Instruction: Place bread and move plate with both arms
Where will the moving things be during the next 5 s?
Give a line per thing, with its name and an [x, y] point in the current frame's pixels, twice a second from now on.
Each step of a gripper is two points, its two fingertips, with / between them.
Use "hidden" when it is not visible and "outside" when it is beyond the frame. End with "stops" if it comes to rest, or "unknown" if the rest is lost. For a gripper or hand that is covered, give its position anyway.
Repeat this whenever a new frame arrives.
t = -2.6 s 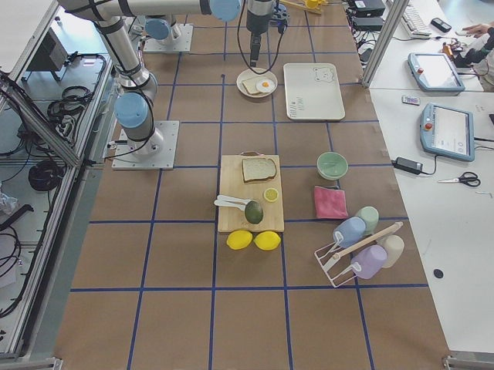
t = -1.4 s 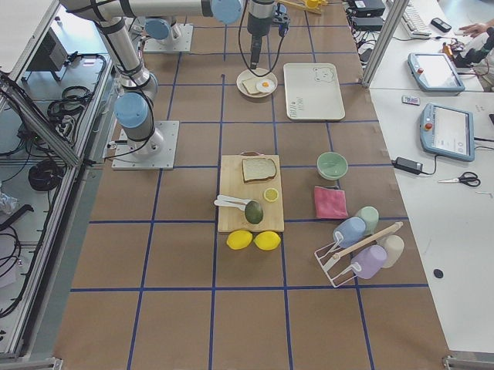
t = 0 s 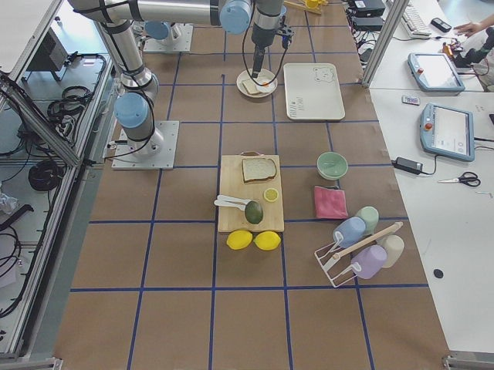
robot's right gripper: [256, 62]/[254, 77] [258, 65]/[255, 80] [260, 69]/[256, 85] [259, 61]/[257, 78] [258, 71]/[257, 86] [266, 95]/[262, 110] [274, 120]/[268, 135] [275, 143]/[269, 156] [274, 152]/[269, 164] [273, 155]/[267, 166] [270, 158]/[267, 165]

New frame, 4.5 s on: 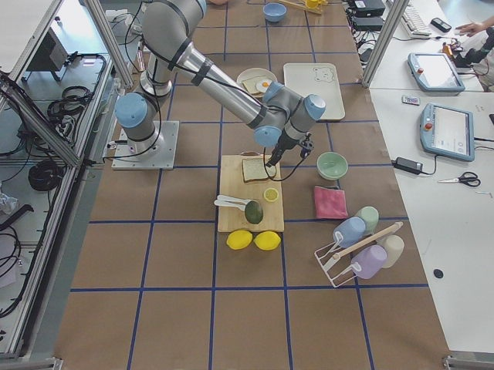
bread slice: [259, 169] [259, 169] [259, 169] [259, 169] [259, 165] [260, 154] [260, 131] [260, 111] [258, 94] [255, 78] [255, 74]
robot's right gripper: [273, 155]/[267, 166] [270, 158]/[267, 165] [269, 159]/[267, 165] [268, 161]/[268, 162] [268, 156]/[268, 157] [269, 144]/[269, 145] [272, 120]/[271, 121] [268, 93]/[268, 93] [263, 71]/[263, 71] [261, 60]/[261, 61] [263, 61]/[263, 62]

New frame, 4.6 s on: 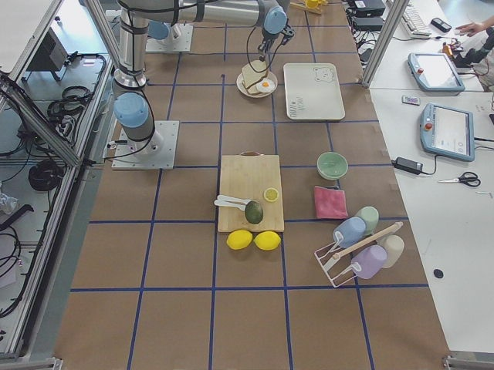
robot's left gripper: outside outside outside outside outside outside outside [259, 5]/[261, 14] [248, 37]/[250, 47] [251, 54]/[254, 63] [251, 62]/[254, 70]
robot's right gripper: [262, 60]/[261, 60] [264, 62]/[263, 62] [264, 66]/[263, 66] [264, 64]/[264, 65] [267, 63]/[264, 66] [273, 55]/[269, 65] [275, 50]/[274, 65] [269, 48]/[270, 64] [266, 52]/[267, 67] [265, 49]/[265, 64] [265, 48]/[265, 63]

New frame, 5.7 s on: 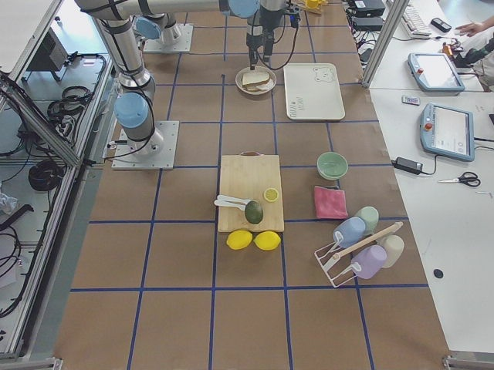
bread slice: [255, 78] [259, 78] [262, 75] [265, 72] [282, 69] [302, 66] [315, 74] [314, 77] [312, 81] stops
cream plate with bread and fried egg: [255, 80] [259, 80] [262, 77] [265, 74] [282, 71] [303, 68] [316, 75] [315, 80] stops
robot's left gripper: [252, 68]/[253, 69] [256, 66]/[256, 67] [258, 64]/[258, 64] [260, 62]/[260, 63] [275, 56]/[275, 56] [296, 57]/[296, 57] [307, 64]/[307, 64] [306, 68]/[307, 68] [305, 70]/[306, 70] [303, 60]/[309, 63] [293, 32]/[299, 36]

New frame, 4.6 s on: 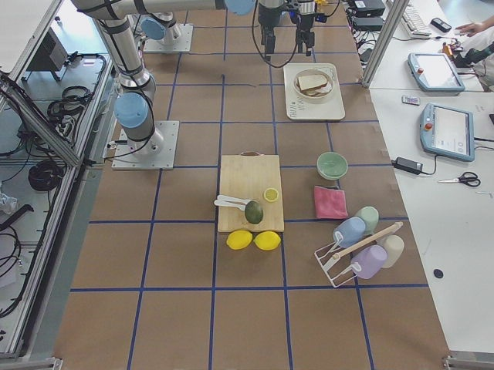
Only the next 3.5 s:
robot's left gripper: [301, 53]/[309, 56] [288, 22]/[293, 26] outside/[279, 6] outside/[266, 2] outside stops

